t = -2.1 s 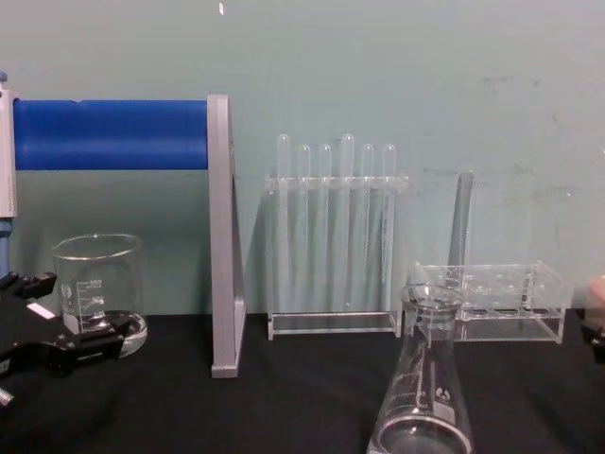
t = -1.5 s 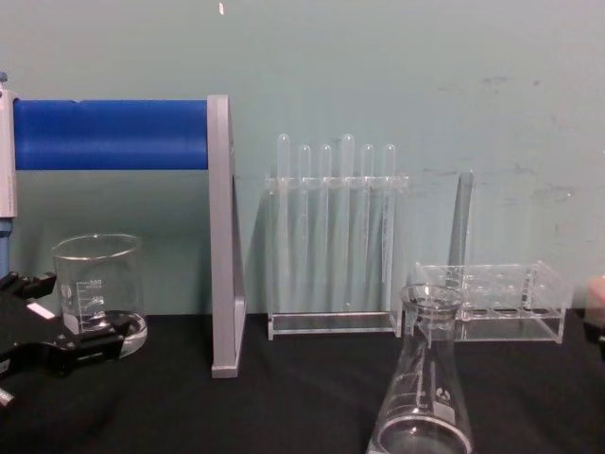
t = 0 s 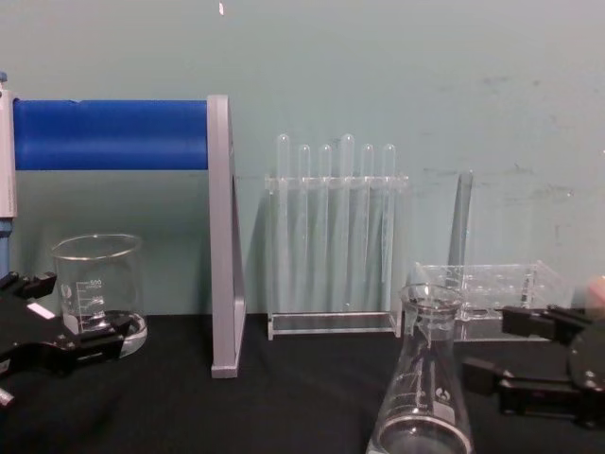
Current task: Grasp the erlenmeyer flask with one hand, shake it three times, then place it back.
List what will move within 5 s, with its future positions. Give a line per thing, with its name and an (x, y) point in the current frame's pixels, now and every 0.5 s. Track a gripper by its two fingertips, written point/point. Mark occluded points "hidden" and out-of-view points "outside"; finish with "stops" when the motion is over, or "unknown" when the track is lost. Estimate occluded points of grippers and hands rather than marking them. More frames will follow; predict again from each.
glass erlenmeyer flask: (423, 399) (423, 399) (423, 399) (423, 399) (423, 399) (423, 399) (424, 399) (425, 398) (420, 380) (418, 305) (451, 275)
robot's right gripper: (473, 377)/(512, 325) (433, 365)/(472, 321) (402, 358)/(441, 315) (400, 359)/(439, 318) (401, 358)/(440, 317) (402, 354)/(436, 319) (411, 345)/(429, 327) (411, 345)/(429, 327) (406, 340)/(425, 322) (404, 235)/(432, 224) (448, 214)/(482, 206)

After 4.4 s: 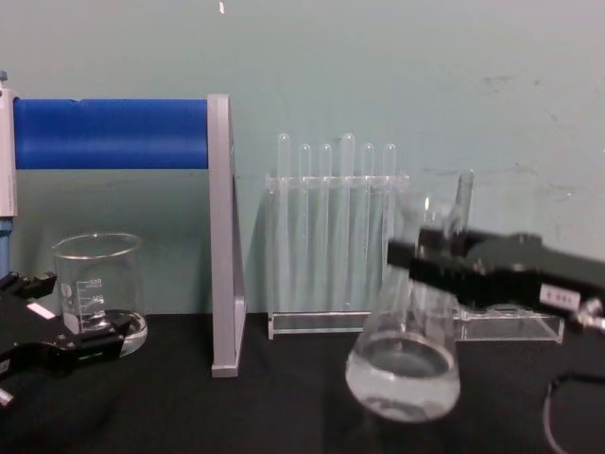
glass erlenmeyer flask: (411, 313) (447, 274) (452, 280) (396, 287) (343, 298) (471, 277) (554, 269) (475, 275) (409, 279) (431, 277) (549, 273)
robot's right gripper: (402, 254)/(428, 241) (440, 213)/(473, 204) (457, 219)/(493, 211) (375, 225)/(411, 215) (318, 237)/(353, 224) (461, 215)/(497, 207) (577, 211)/outside (476, 210)/(512, 202) (345, 228)/(380, 216) (427, 212)/(462, 203) (559, 214)/(596, 207)

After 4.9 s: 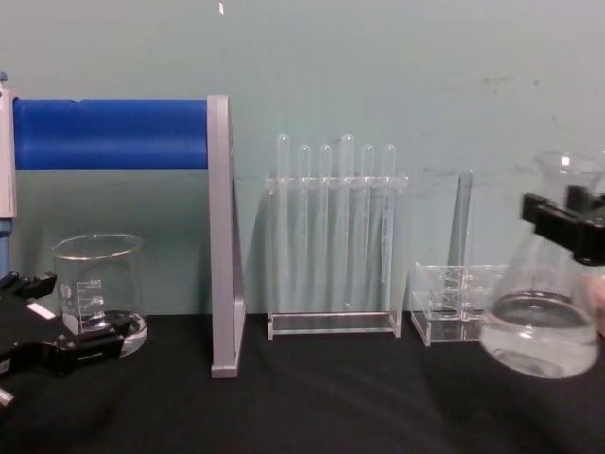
glass erlenmeyer flask: (549, 271) (548, 277) (388, 291) (393, 288) (544, 272) (518, 274) (457, 281) (388, 299) (387, 324) (387, 355) (387, 386)
robot's right gripper: (539, 213)/(576, 205) (540, 218)/(576, 211) (381, 228)/(415, 217) (380, 226)/(415, 215) (538, 211)/(575, 204) (580, 207)/outside (432, 223)/(466, 213) (369, 234)/(401, 223) (376, 265)/(406, 251) (374, 306)/(402, 289) (370, 332)/(396, 313)

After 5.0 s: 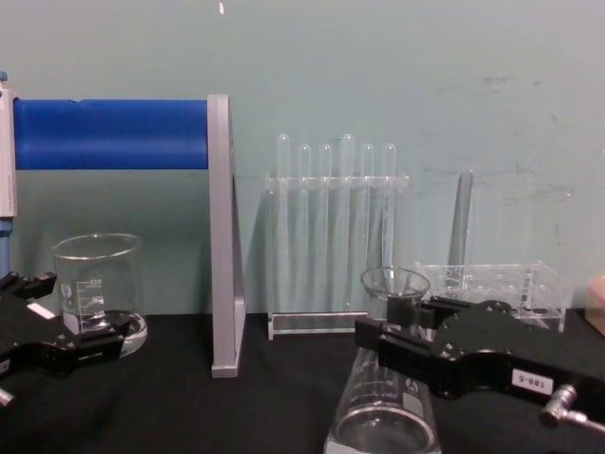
glass erlenmeyer flask: (387, 386) (386, 395) (388, 402) (389, 408) (391, 411) stops
robot's right gripper: (370, 332)/(396, 313) (369, 341)/(394, 322) (370, 349)/(395, 329) (371, 359)/(396, 338) (373, 363)/(398, 342) (373, 364)/(398, 343) (373, 364)/(398, 343) (364, 375)/(405, 339) (359, 380)/(413, 333) (360, 377)/(415, 331) (384, 387)/(439, 340)

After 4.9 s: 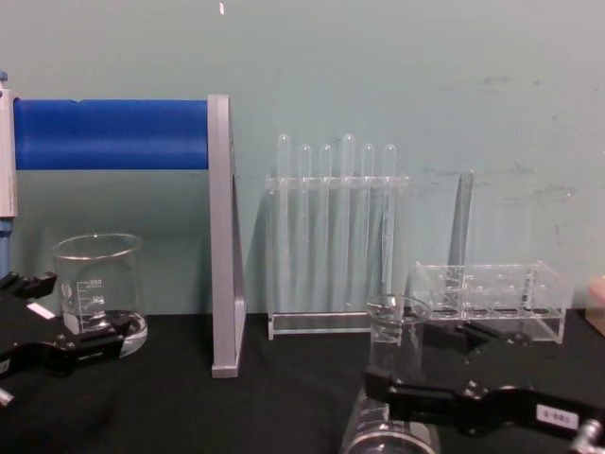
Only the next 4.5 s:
robot's right gripper: (378, 385)/(433, 338) (441, 387)/(496, 341) (523, 318)/(590, 293) (548, 324)/outside (546, 345)/outside stops

